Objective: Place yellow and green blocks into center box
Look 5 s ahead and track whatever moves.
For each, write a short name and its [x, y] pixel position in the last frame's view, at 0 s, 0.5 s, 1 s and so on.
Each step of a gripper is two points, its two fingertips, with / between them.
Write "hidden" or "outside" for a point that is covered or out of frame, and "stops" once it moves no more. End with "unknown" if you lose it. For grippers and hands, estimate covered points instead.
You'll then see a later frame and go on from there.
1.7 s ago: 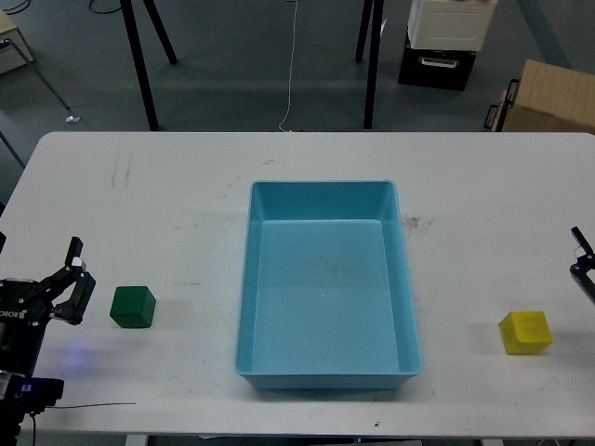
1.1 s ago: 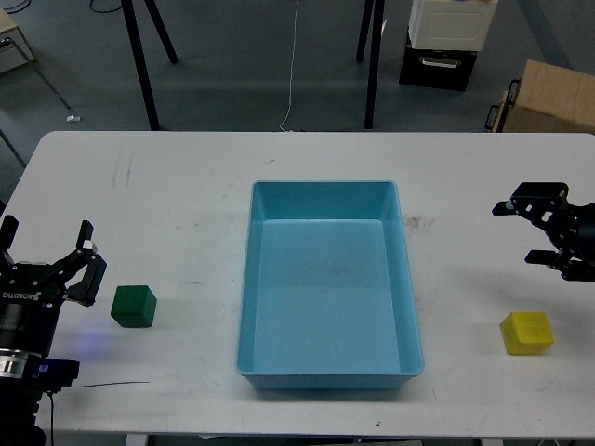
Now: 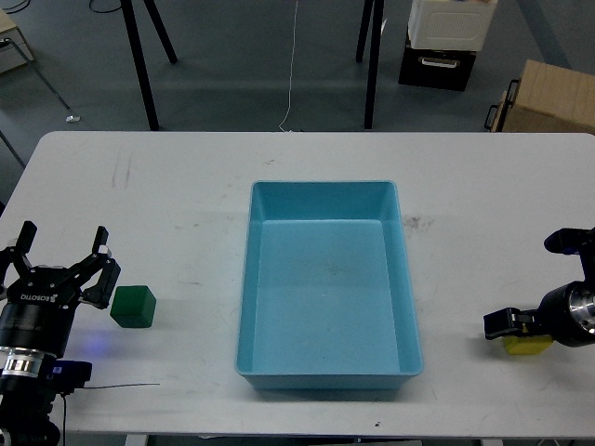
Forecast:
yellow block: [526, 333] [456, 289] [361, 241] [316, 299] [310, 311] stops
left gripper: [32, 224]/[100, 229] [33, 226]/[101, 231] [35, 229]/[102, 233] [41, 232]/[108, 235] [45, 227]/[112, 231] [47, 224]/[114, 229] [43, 222]/[109, 226] [44, 221]/[110, 225] [41, 215]/[109, 220] [28, 205]/[97, 209] outside
right gripper: [486, 325]/[494, 333] [425, 283]/[431, 290] [336, 237]/[343, 243] [282, 290]/[294, 292] [321, 161]/[330, 138] [447, 18]/[464, 0] [569, 143]/[577, 116] [591, 207]/[593, 174] [585, 198]/[593, 181] [577, 219]/[593, 218] [586, 249]/[593, 251]

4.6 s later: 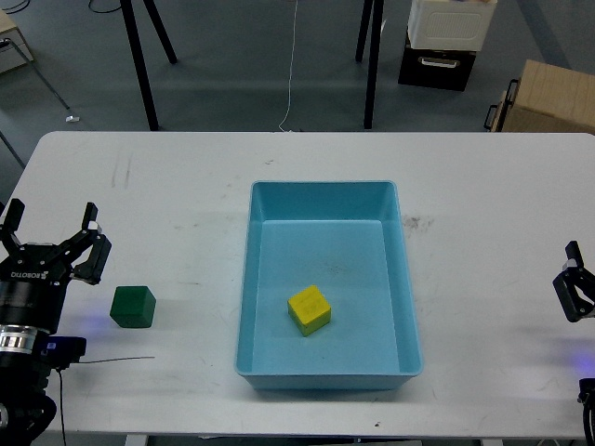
green block: [133, 307] [133, 307] [133, 307] [133, 307] [133, 307] [129, 304] [129, 280] [261, 190] [292, 259] [313, 294] [315, 298]
left gripper: [20, 202]/[89, 204] outside [149, 2]/[150, 75] [227, 197]/[229, 210] [166, 279]/[166, 288] [157, 296]/[154, 307] [152, 278]/[144, 290] [284, 191]/[273, 204] [316, 269]/[304, 269] [336, 308]/[323, 304] [342, 303]/[329, 303]
right gripper: [574, 243]/[593, 245] [591, 252]/[593, 254] [593, 249]/[593, 251] [593, 248]/[593, 250] [591, 250]/[593, 252] [589, 252]/[593, 254] [588, 254]/[593, 256] [593, 250]/[593, 252] [591, 253]/[593, 255] [589, 255]/[593, 257] [583, 257]/[593, 259]

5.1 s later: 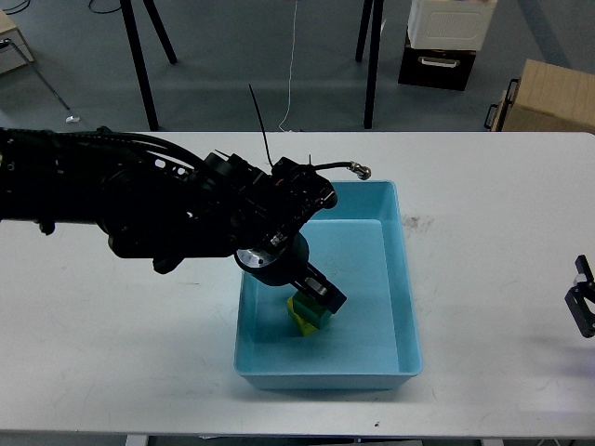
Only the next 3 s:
left gripper: [343, 301]/[330, 302] [383, 139]/[359, 145] [220, 52]/[230, 88] [46, 115]/[118, 134] [26, 178]/[108, 190] [51, 224]/[126, 234] [73, 263]/[142, 271]
right gripper: [582, 257]/[593, 259] [587, 254]/[593, 256] [575, 243]/[593, 241] [556, 233]/[593, 226] [563, 242]/[593, 236] [577, 256]/[593, 252] [591, 268]/[593, 266]

